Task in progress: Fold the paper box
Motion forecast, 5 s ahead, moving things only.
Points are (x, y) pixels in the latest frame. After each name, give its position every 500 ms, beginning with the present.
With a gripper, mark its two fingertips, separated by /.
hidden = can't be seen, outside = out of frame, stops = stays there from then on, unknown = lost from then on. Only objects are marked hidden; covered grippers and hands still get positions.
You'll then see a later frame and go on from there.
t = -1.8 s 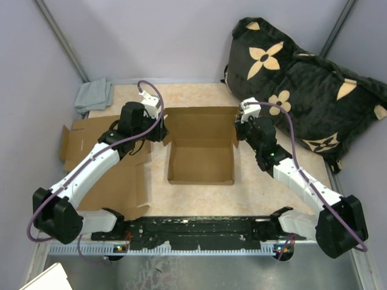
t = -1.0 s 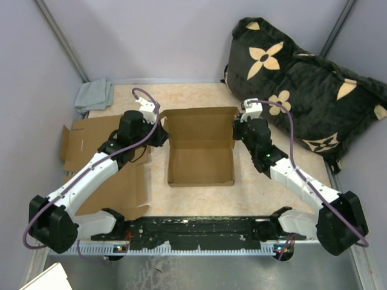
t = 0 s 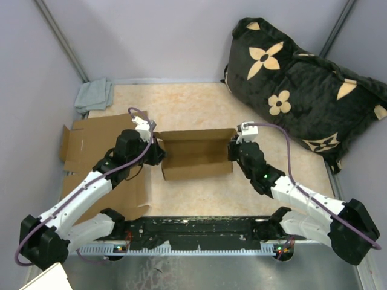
brown cardboard box: (197, 154) (194, 158) (194, 161) (194, 161) (199, 153) (201, 150) (203, 146) stops
robot's left gripper: (167, 154)/(167, 154) (156, 163)/(163, 164) (146, 163)/(154, 164) (160, 172)/(169, 171) (169, 159)/(179, 158) (167, 142)/(178, 142) (160, 153)/(175, 153) (165, 158)/(179, 159) (166, 160)/(179, 162) (171, 164)/(180, 165) (171, 162)/(181, 163)
robot's right gripper: (228, 142)/(229, 142) (230, 168)/(242, 168) (238, 163)/(251, 164) (222, 152)/(240, 152) (215, 151)/(231, 150) (223, 142)/(239, 143) (225, 154)/(242, 155) (222, 163)/(241, 163) (221, 163)/(240, 162) (219, 169)/(235, 167) (218, 165)/(234, 164)

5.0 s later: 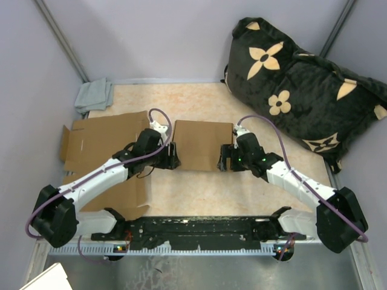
robot's left gripper: (169, 161)/(180, 163) (162, 161)/(175, 162) (169, 164)/(179, 166) (170, 168)/(177, 169) (169, 169)/(177, 170) (170, 169)/(177, 170) (169, 168)/(177, 169) (170, 168)/(177, 170) stops
robot's right gripper: (218, 165)/(235, 164) (219, 166)/(236, 165) (216, 167)/(231, 166) (219, 167)/(231, 166) (220, 168)/(232, 167) (220, 171)/(232, 170) stops

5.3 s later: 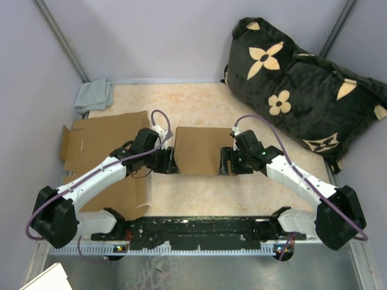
robot's left gripper: (173, 171)/(179, 172) (175, 180)/(180, 180) (175, 178)/(180, 178) (175, 177)/(180, 176) (174, 176)/(179, 176) (175, 174)/(180, 174) (175, 174)/(180, 174) (175, 174)/(180, 174) (175, 175)/(180, 174) (173, 173)/(177, 173) (170, 168)/(178, 168)
robot's right gripper: (219, 173)/(235, 172) (219, 171)/(234, 170) (219, 171)/(234, 170) (219, 171)/(234, 170) (221, 170)/(237, 169) (224, 171)/(239, 170) (223, 171)/(237, 170) (223, 171)/(238, 170) (224, 171)/(238, 170) (227, 168)/(240, 167) (223, 167)/(238, 166)

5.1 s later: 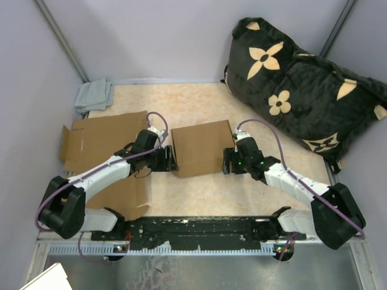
robot's left gripper: (170, 169)/(178, 169) (172, 169)/(181, 169) (176, 170)/(183, 170) (177, 178)/(183, 178) (175, 172)/(179, 171) stops
robot's right gripper: (223, 168)/(237, 166) (225, 164)/(243, 163) (220, 164)/(236, 162) (222, 168)/(237, 167) (223, 170)/(237, 170) (223, 167)/(238, 169) (225, 168)/(241, 168) (227, 173)/(236, 173) (228, 173)/(237, 174) (227, 171)/(238, 171) (228, 170)/(239, 170)

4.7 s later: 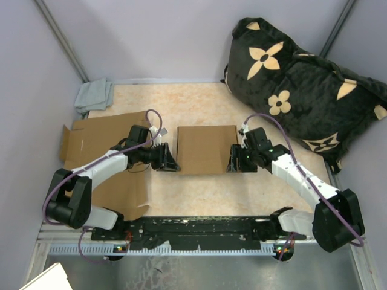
brown cardboard box: (207, 150) (207, 150) (207, 150) (206, 150) (205, 149) (203, 146) stops
robot's left gripper: (177, 170)/(180, 169) (177, 171)/(180, 170) (177, 171)/(181, 170) (177, 171)/(181, 170) (176, 169)/(179, 169) (174, 165)/(177, 165) (181, 143)/(186, 142) (199, 143)/(203, 143) stops
robot's right gripper: (227, 170)/(239, 170) (228, 169)/(240, 169) (229, 168)/(241, 168) (229, 169)/(240, 169) (230, 164)/(241, 164) (228, 161)/(240, 162) (230, 162)/(242, 162) (229, 160)/(237, 160) stops

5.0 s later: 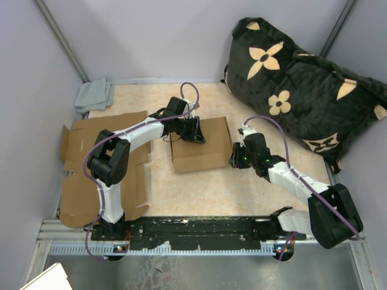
brown cardboard box: (201, 145) (201, 145) (201, 144) (202, 143) (202, 141) (199, 137) (197, 117) (201, 96) (198, 97) (194, 95) (186, 90)
robot's left gripper: (202, 142)/(205, 142) (202, 142)/(205, 142) (203, 142)/(205, 142) (204, 142)/(206, 142) (206, 140)/(208, 140) (204, 138)/(211, 138) (170, 125)/(180, 125) (153, 136)/(163, 134) (144, 139)/(157, 136) (137, 135)/(151, 131) (135, 136)/(149, 132)
robot's right gripper: (230, 161)/(235, 160) (228, 160)/(235, 160) (236, 157)/(236, 157) (233, 167)/(233, 167) (223, 148)/(223, 148) (202, 162)/(202, 162) (185, 132)/(185, 132) (194, 113)/(194, 113) (210, 126)/(216, 127) (213, 104)/(219, 105) (207, 95)/(213, 95)

